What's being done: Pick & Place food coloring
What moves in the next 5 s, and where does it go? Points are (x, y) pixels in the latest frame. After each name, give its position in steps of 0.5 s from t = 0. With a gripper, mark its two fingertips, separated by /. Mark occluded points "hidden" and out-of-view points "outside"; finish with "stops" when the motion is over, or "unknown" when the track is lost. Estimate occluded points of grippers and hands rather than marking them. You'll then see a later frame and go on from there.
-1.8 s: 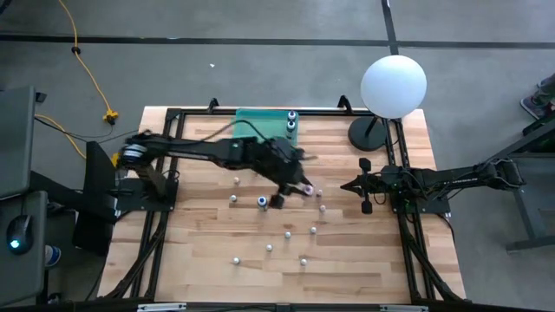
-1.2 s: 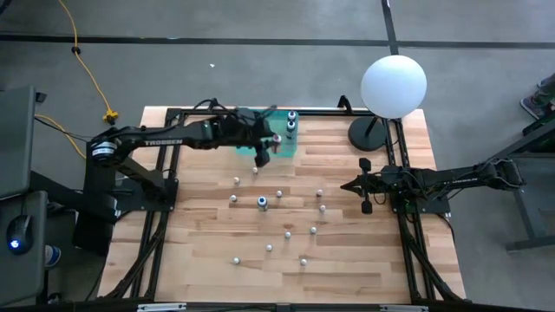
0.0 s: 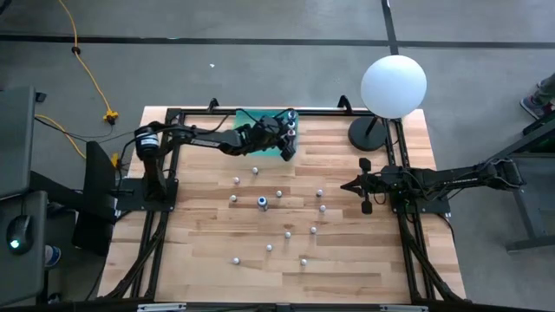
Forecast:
left gripper: (289, 131)/(293, 139) (289, 131)/(294, 138) (290, 130)/(294, 138) (290, 130)/(295, 138) (289, 127)/(295, 138) (287, 125)/(296, 139) (291, 114)/(303, 128) (290, 110)/(295, 137) (270, 150)/(269, 171) (253, 182)/(248, 197) (255, 188)/(249, 205)

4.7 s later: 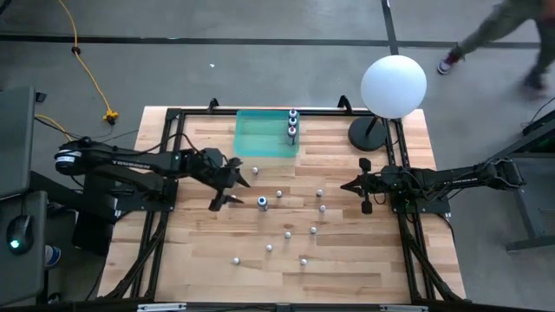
blue food coloring bottle: (263, 204) (263, 204) (263, 204) (263, 204) (263, 204) (263, 204) (263, 204) (264, 203) (267, 204) (264, 210) (257, 193)
left gripper: (250, 186)/(245, 203) (258, 190)/(252, 207) (264, 194)/(258, 210) (265, 194)/(261, 209) (267, 194)/(263, 208) (269, 195)/(265, 207) (268, 196)/(265, 208) (267, 197)/(265, 205) (271, 196)/(268, 205) (268, 202)/(261, 211) (260, 184)/(254, 193)

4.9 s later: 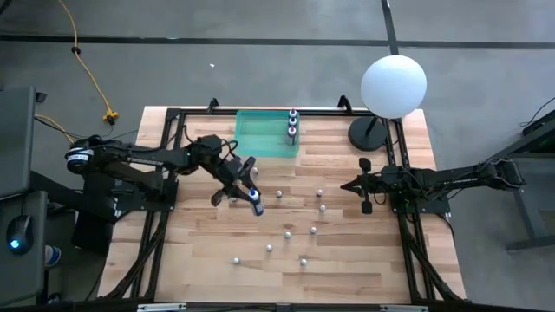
blue food coloring bottle: (256, 202) (261, 158) (271, 143) (279, 135) (284, 139) (289, 142) stops
left gripper: (259, 192)/(252, 202) (261, 150)/(262, 159) (270, 135)/(273, 144) (277, 128)/(281, 137) (282, 133)/(287, 141) (287, 136)/(291, 145) (290, 138)/(294, 147) (289, 138)/(294, 148) (287, 135)/(294, 146) (282, 135)/(290, 147) (263, 147)/(267, 161)

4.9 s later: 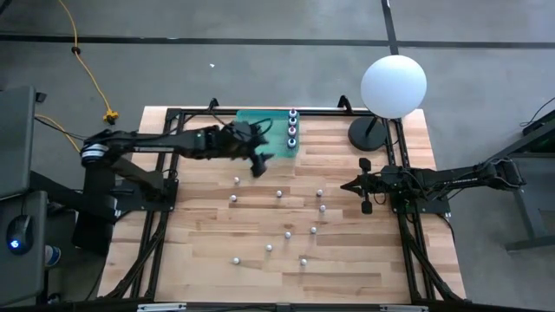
left gripper: (268, 142)/(273, 155) (241, 169)/(241, 183) (234, 172)/(233, 185) (235, 173)/(234, 186) (236, 174)/(235, 186) (237, 174)/(236, 186) (238, 174)/(237, 185) (238, 175)/(237, 185) (238, 176)/(237, 184) (238, 170)/(238, 177) (238, 162)/(239, 168)

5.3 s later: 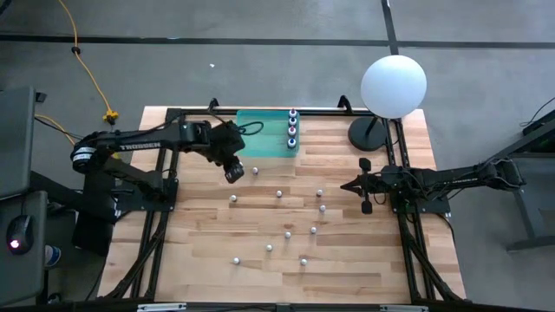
small black camera: hidden hidden (207, 304) (231, 298) (255, 292) (265, 293) (268, 296) stops
left gripper: (238, 157)/(239, 163) (238, 135)/(240, 140) (249, 127)/(251, 132) (260, 129)/(262, 135) (272, 132)/(272, 138) (279, 138)/(279, 144) (281, 140)/(281, 146) (281, 141)/(281, 147) (282, 142)/(282, 148) (283, 141)/(282, 149) (284, 137)/(283, 149)

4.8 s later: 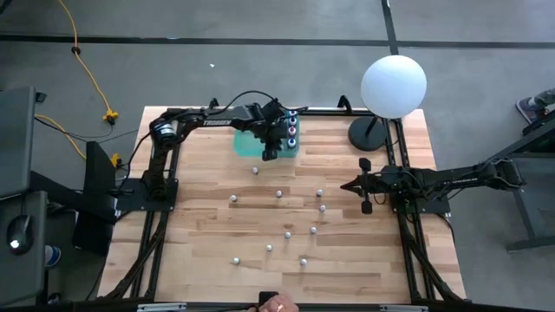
left gripper: (284, 140)/(283, 151) (284, 132)/(284, 146) (285, 125)/(284, 140) (298, 148)/(296, 164) (315, 165)/(312, 180) (322, 178)/(320, 193) (323, 184)/(322, 197) (323, 185)/(321, 198) stops

